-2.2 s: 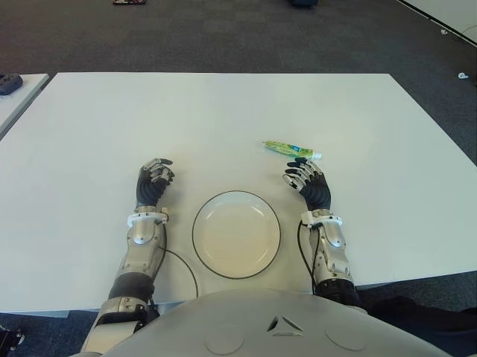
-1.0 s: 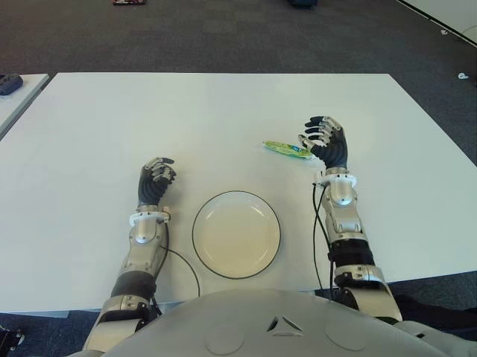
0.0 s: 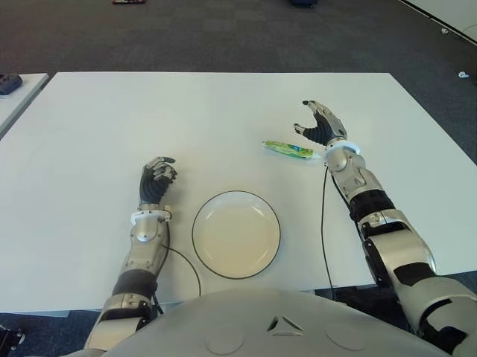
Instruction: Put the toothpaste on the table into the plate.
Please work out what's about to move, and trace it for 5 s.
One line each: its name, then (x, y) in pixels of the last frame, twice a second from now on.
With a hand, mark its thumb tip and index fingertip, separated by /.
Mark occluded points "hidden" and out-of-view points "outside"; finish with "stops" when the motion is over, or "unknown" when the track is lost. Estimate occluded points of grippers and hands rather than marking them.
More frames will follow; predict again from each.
right robot hand: (294, 125)/(303, 103) (289, 134)/(294, 120) (286, 147)/(290, 135) (284, 151)/(287, 139) (282, 154)/(284, 140) (280, 158)/(280, 141) (279, 158)/(275, 139) (278, 155)/(273, 138) (278, 152)/(272, 138) (281, 154)/(276, 142) (282, 154)/(278, 142)

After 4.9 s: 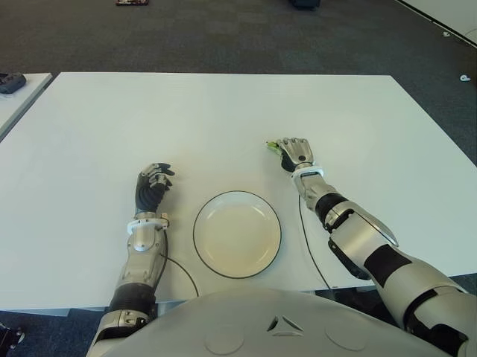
right robot hand: (282, 154)/(277, 142) (285, 152)/(280, 141) (288, 150)/(285, 141) (288, 143)/(284, 134) (284, 132)/(280, 123) (279, 123)/(277, 112) (273, 118)/(279, 100) (282, 127)/(294, 111) (295, 136)/(307, 123) (300, 150)/(311, 138) (298, 161)/(309, 150)

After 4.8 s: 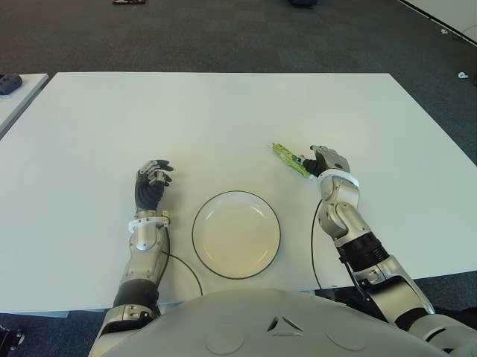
green toothpaste tube: (296, 162) (295, 163) (291, 164) (283, 165) (277, 166) stops
right robot hand: (300, 158)/(311, 148) (293, 167)/(305, 155) (286, 174)/(299, 161) (280, 177)/(292, 162) (275, 179)/(284, 162) (274, 179)/(284, 160) (276, 169)/(289, 149) (284, 160)/(293, 141) (297, 151)/(300, 133) (298, 151)/(297, 135) (281, 165)/(287, 147)

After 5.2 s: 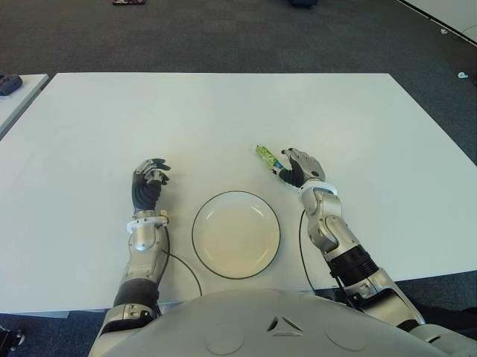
right robot hand: (274, 170)/(282, 152) (272, 171)/(281, 154) (270, 171)/(280, 157) (268, 172)/(278, 157) (268, 168)/(278, 153) (265, 168)/(276, 153) (265, 168)/(275, 152) (264, 168)/(273, 152) (264, 167)/(271, 150) (264, 167)/(271, 150) (267, 164)/(272, 149)

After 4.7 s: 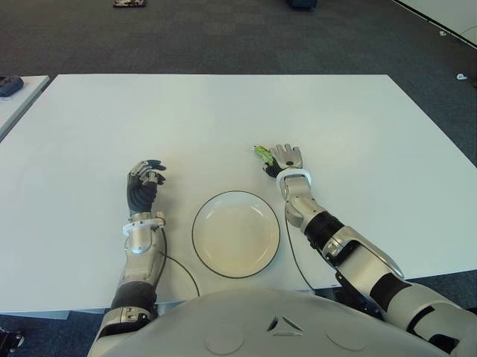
green toothpaste tube: (277, 165) (284, 163) (285, 162) (288, 161) (291, 161) (292, 161) (289, 153) (287, 145) (281, 145) (269, 152) (251, 175)
right robot hand: (264, 167)/(271, 150) (270, 162)/(273, 149) (273, 161)/(274, 148) (275, 160)/(275, 147) (278, 158)/(277, 147) (280, 155)/(279, 144) (280, 149)/(279, 136) (280, 142)/(278, 127) (273, 141)/(268, 125) (263, 150)/(252, 134) (247, 176)/(232, 164)

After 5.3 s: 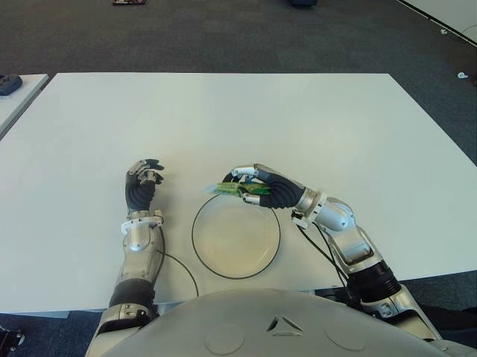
green toothpaste tube: (245, 189) (245, 203) (248, 210) (251, 231) stops
right robot hand: (241, 189)/(224, 181) (238, 205)/(221, 199) (241, 217)/(225, 208) (229, 216)/(216, 193) (224, 205)/(211, 171) (240, 187)/(221, 158) (278, 155)/(259, 123) (307, 150)/(292, 141) (294, 164)/(297, 155) (295, 168)/(296, 159) (296, 173)/(294, 163)

